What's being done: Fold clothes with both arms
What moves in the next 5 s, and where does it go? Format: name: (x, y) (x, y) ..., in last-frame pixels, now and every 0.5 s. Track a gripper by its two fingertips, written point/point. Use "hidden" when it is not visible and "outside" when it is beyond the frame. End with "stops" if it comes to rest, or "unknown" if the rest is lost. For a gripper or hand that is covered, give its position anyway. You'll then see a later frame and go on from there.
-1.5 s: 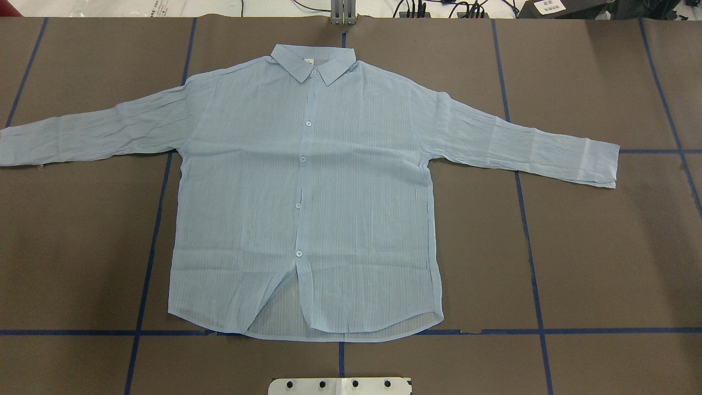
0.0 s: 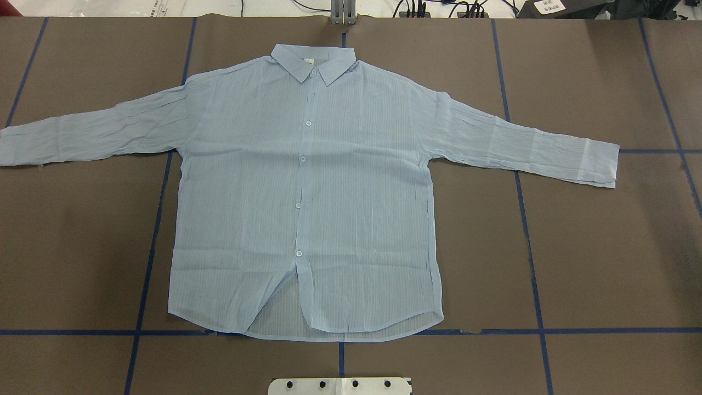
robot's right gripper: outside (666, 141)/(696, 129) (613, 144)/(642, 130) (601, 150)/(629, 136) (604, 154)/(627, 143) (603, 150)/(616, 143) (607, 147)/(609, 146) (609, 143)/(609, 143) (596, 129)/(596, 129) (533, 121)/(533, 121) (421, 130)/(421, 130)

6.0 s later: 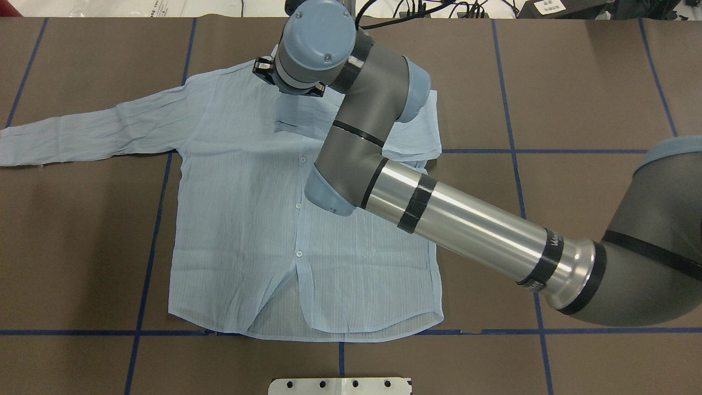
robot's left gripper: outside outside outside outside outside outside outside outside/(5, 150) outside/(8, 156) outside/(6, 158) outside/(14, 162)
robot's right gripper: (286, 88)/(286, 88) (268, 87)/(268, 87) (242, 84)/(242, 84) (240, 87)/(243, 87) (208, 66)/(243, 71) (225, 73)/(270, 80) (324, 94)/(368, 97) (422, 108)/(465, 104) (445, 113)/(487, 107) stops

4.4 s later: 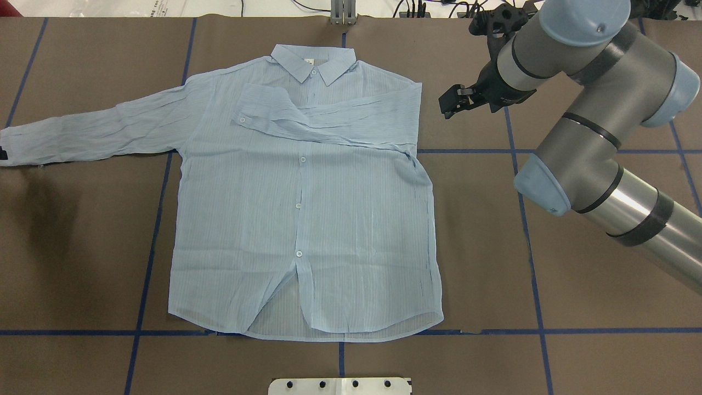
light blue button-up shirt: (286, 191) (286, 191) (285, 192) (285, 192) (290, 192) (296, 193) (305, 196) stops
robot's left gripper: outside/(5, 157) outside/(13, 162) (2, 165)/(9, 164) (21, 157)/(21, 157) (60, 115)/(61, 115) (146, 62)/(146, 61) (286, 65)/(286, 64) (331, 99)/(331, 98) (387, 161)/(403, 145) (351, 175)/(385, 150) (286, 191)/(326, 170)
robot's right gripper: (447, 114)/(489, 108) (447, 114)/(489, 108) (448, 114)/(490, 108) (451, 117)/(494, 111) (464, 121)/(506, 116) (516, 123)/(557, 116) (562, 124)/(602, 114) (567, 127)/(608, 117) (565, 125)/(605, 116) (554, 127)/(595, 122) (504, 180)/(546, 180)

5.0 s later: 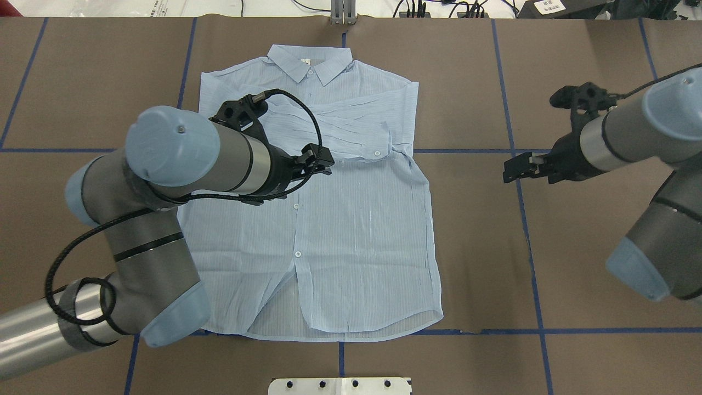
robot's left gripper: (288, 191)/(328, 170) (235, 200)/(278, 185) (224, 203)/(267, 191) (222, 204)/(264, 193) (218, 207)/(259, 196) (218, 207)/(260, 197) (219, 207)/(258, 197) (208, 213)/(246, 203) (178, 246)/(216, 237) (174, 294)/(211, 285) (165, 307)/(200, 298)
robot's right gripper: (506, 178)/(548, 178) (447, 256)/(489, 258) (430, 299)/(474, 298) (426, 311)/(468, 310) (419, 309)/(452, 308) (425, 305)/(454, 304) (432, 310)/(447, 309) (438, 311)/(438, 311) (431, 304)/(432, 304) (424, 298)/(424, 298) (423, 295)/(423, 295)

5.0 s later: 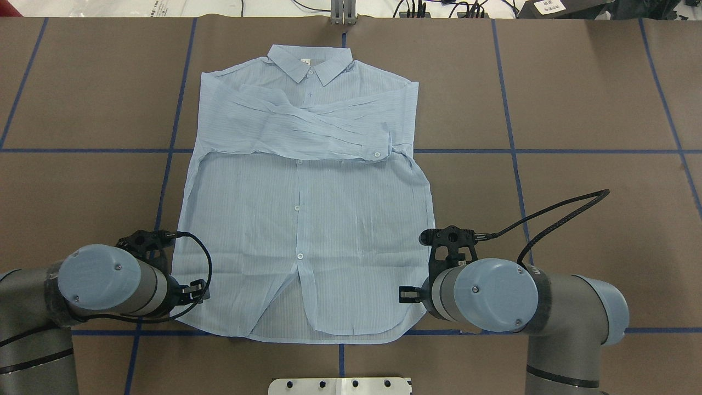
light blue button-up shirt: (307, 199) (307, 199) (306, 196) (304, 193) (305, 179) (309, 157) (310, 141) (310, 129) (308, 121) stops
robot's left gripper: (166, 307)/(200, 298) (168, 316)/(197, 309) (183, 315)/(184, 315) (181, 312)/(181, 312) (174, 277)/(174, 277) (180, 243)/(180, 243) (183, 175)/(184, 175) (185, 108)/(185, 108) (199, 65)/(199, 65) (203, 61)/(204, 61) (184, 68)/(215, 52)
robot's right gripper: (422, 295)/(423, 295) (424, 293)/(424, 293) (424, 286)/(425, 286) (428, 264)/(429, 264) (438, 240)/(439, 240) (450, 208)/(450, 208) (447, 159)/(447, 159) (439, 107)/(439, 107) (423, 70)/(424, 71) (418, 69)/(420, 69) (421, 85)/(440, 91)

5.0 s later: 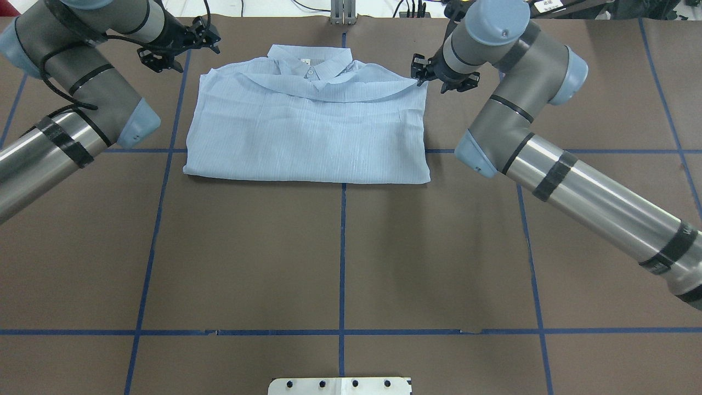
light blue button-up shirt: (307, 121) (307, 121) (307, 121) (307, 121) (324, 135) (368, 170) (411, 205) (424, 262) (427, 274) stops
robot's left gripper: (184, 68)/(215, 53) (180, 71)/(214, 52) (181, 70)/(216, 49) (179, 70)/(214, 50) (177, 71)/(213, 51) (175, 73)/(210, 52) (165, 81)/(201, 60) (164, 87)/(200, 66) (210, 136)/(247, 118) (270, 203)/(306, 187) (277, 222)/(310, 208)
robot's right gripper: (420, 84)/(439, 89) (412, 131)/(449, 139) (406, 163)/(441, 169) (414, 171)/(429, 173) (431, 164)/(431, 164) (503, 206)/(503, 206) (503, 344)/(503, 344) outside (436, 333)/(477, 331) (433, 253)/(476, 259) (432, 237)/(474, 244)

